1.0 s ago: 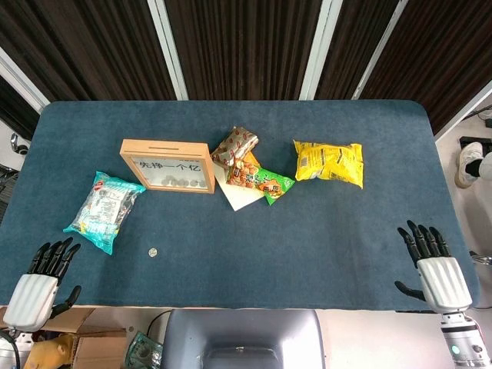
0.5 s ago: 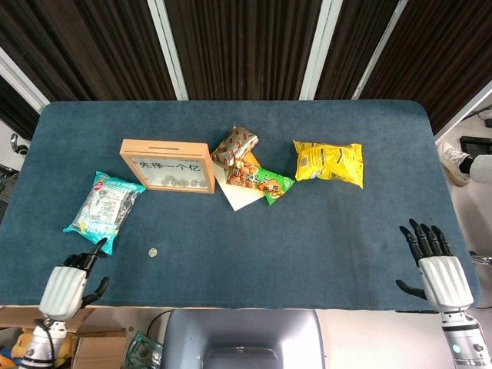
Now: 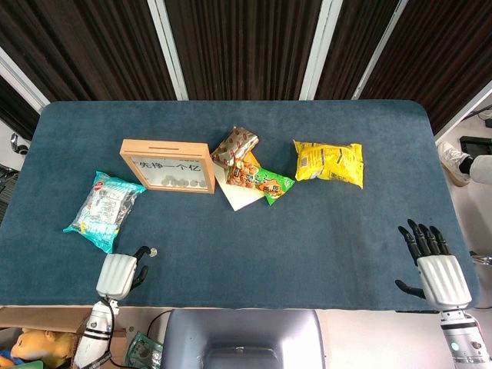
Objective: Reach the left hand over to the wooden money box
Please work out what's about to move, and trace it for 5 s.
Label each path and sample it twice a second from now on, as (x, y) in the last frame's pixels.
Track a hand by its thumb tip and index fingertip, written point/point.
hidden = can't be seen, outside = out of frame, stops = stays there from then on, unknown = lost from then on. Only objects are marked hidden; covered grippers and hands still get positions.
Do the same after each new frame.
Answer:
small silver coin: (153, 252) (153, 252) (153, 252) (153, 252) (153, 252) (153, 252) hidden hidden hidden (149, 218) (169, 171)
left robot hand: (146, 267)/(150, 251) (155, 262)/(157, 250) (153, 257)/(154, 248) (152, 256)/(154, 248) (153, 257)/(155, 249) (153, 256)/(155, 248) (151, 255)/(153, 249) (150, 256)/(151, 252) (150, 244)/(150, 240) (149, 224)/(149, 219) (168, 173)/(169, 168)
right robot hand: (396, 281)/(399, 227) (394, 283)/(395, 228) (394, 283)/(395, 228) (393, 283)/(394, 228) (393, 283)/(394, 229) (394, 283)/(394, 229) (394, 283)/(394, 229) (394, 284)/(396, 229) (395, 283)/(396, 229) (396, 283)/(397, 228) (406, 277)/(414, 222)

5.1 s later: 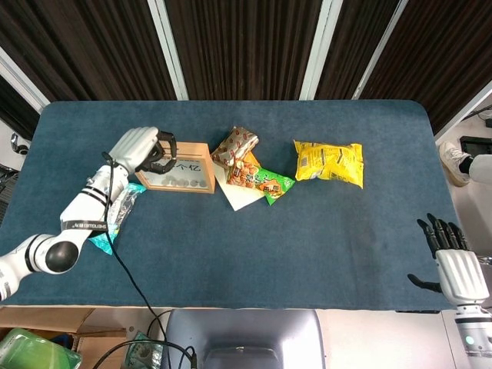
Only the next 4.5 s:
small silver coin: (174, 159) (176, 146) (171, 145) (169, 148) (167, 148) (167, 148) (167, 153) (166, 177) (163, 182) (162, 181)
left robot hand: (173, 161)/(174, 156) (176, 148)/(176, 143) (171, 147)/(171, 142) (169, 149)/(169, 145) (167, 149)/(167, 145) (167, 149)/(167, 145) (166, 148)/(167, 145) (163, 143)/(169, 142) (157, 157)/(167, 127) (83, 243)/(82, 204)
right robot hand: (408, 276)/(418, 220) (413, 274)/(424, 218) (413, 273)/(424, 218) (413, 273)/(425, 218) (414, 273)/(426, 218) (414, 273)/(427, 218) (414, 273)/(427, 218) (414, 273)/(427, 218) (409, 275)/(419, 220) (398, 280)/(403, 225)

